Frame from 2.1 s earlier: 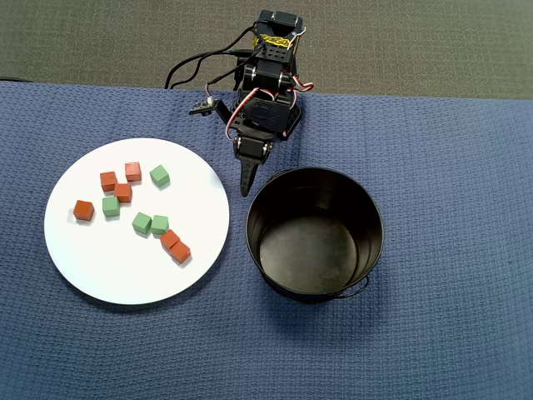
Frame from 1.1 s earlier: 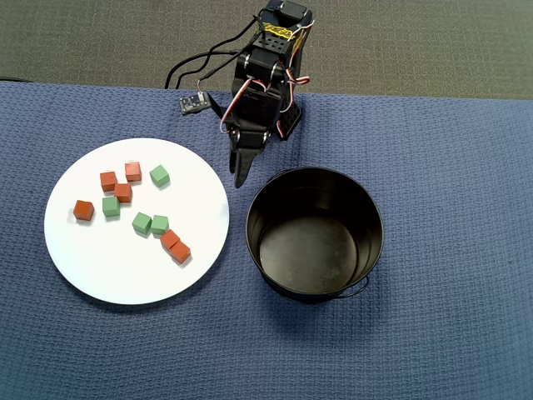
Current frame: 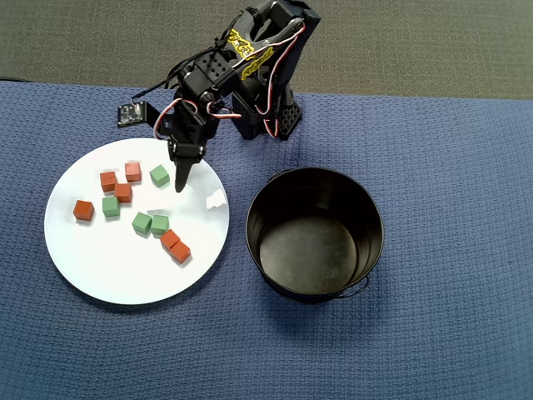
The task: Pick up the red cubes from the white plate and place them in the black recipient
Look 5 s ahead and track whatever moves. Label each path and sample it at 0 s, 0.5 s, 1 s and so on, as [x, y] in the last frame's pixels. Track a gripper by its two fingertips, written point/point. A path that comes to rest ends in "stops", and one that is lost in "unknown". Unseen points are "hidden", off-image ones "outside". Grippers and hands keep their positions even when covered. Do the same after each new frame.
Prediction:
red cube: [133, 172] [133, 172] [133, 172] [133, 172] [133, 172] [155, 173] [208, 176] [260, 212] [290, 268] [291, 276] [291, 276]
gripper: [175, 170]/[176, 185] [156, 164]/[155, 179] [144, 168]/[142, 183] [135, 171]/[134, 183] [128, 171]/[130, 180] [130, 165]/[130, 168] [163, 173]/[163, 176] [272, 192]/[273, 194] [256, 199]/[258, 215] [164, 206]/[151, 212] [178, 237]/[167, 244]

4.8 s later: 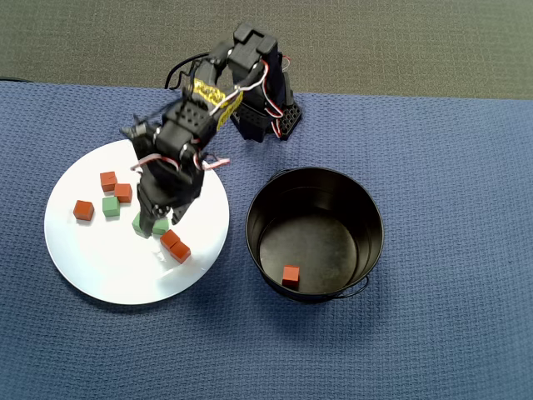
red cube: [180, 252] [180, 252] [181, 252] [179, 247] [177, 242] [236, 233] [324, 243] [342, 242] [341, 237] stops
gripper: [171, 227]/[159, 232] [185, 241]/[173, 254] [188, 243]/[177, 257] [186, 249]/[179, 258] [185, 244]/[183, 246] [220, 225]/[219, 227] [323, 229]/[326, 248] [179, 221]/[159, 234] [170, 227]/[153, 241] [176, 232]/[164, 247] [178, 235]/[171, 246]

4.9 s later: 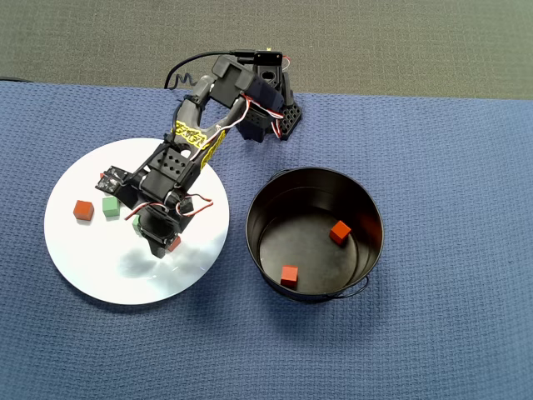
red cube: [172, 242] [171, 237] [246, 227] [289, 244] [311, 258] stops
red cube: hidden [123, 193] [123, 193] [123, 193] [123, 193] [123, 193] [124, 193] [124, 194] [124, 194] [125, 189] [163, 191]
gripper: [178, 235]/[169, 248] [178, 233]/[176, 236] [228, 224]/[227, 226] [315, 220]/[317, 241] [163, 197]/[145, 205] [135, 193]/[126, 210] [136, 176]/[140, 195] [134, 182]/[136, 200] [121, 188]/[121, 200] [121, 187]/[121, 190] [160, 186]/[160, 188]

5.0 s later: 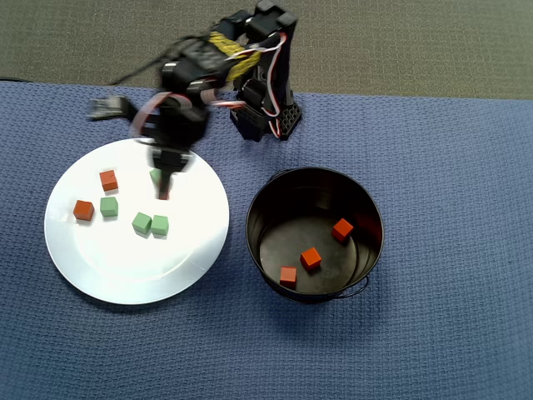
red cube: [163, 191] [316, 229] [331, 240] stops
red cube: [108, 181] [108, 181] [108, 181] [108, 181] [108, 181] [119, 182] [173, 190] [227, 197] [279, 211] [315, 244] [315, 244]
gripper: [160, 186]/[160, 188] [301, 205]/[309, 217] [154, 181]/[151, 201] [124, 185]/[135, 205] [121, 171]/[130, 191] [105, 174]/[113, 190] [106, 171]/[106, 174] [159, 185]/[160, 187] [281, 205]/[284, 207] [189, 198]/[193, 222] [102, 195]/[93, 215]

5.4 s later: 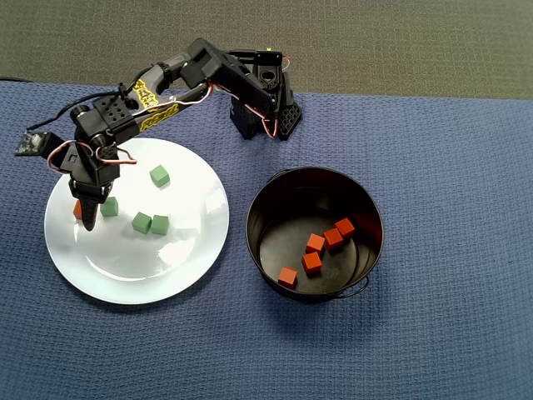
red cube: [83, 210] [84, 211] [85, 209] [86, 207] [86, 202] [154, 201] [264, 214] [274, 218] [281, 222] stops
gripper: [100, 201]/[92, 222] [91, 197]/[86, 217] [85, 199]/[82, 213] [82, 201]/[81, 205] [81, 198]/[81, 201] [125, 195]/[124, 197] [278, 206]/[280, 209] [248, 185]/[248, 194] [252, 181]/[251, 183] [260, 181]/[260, 182] unknown

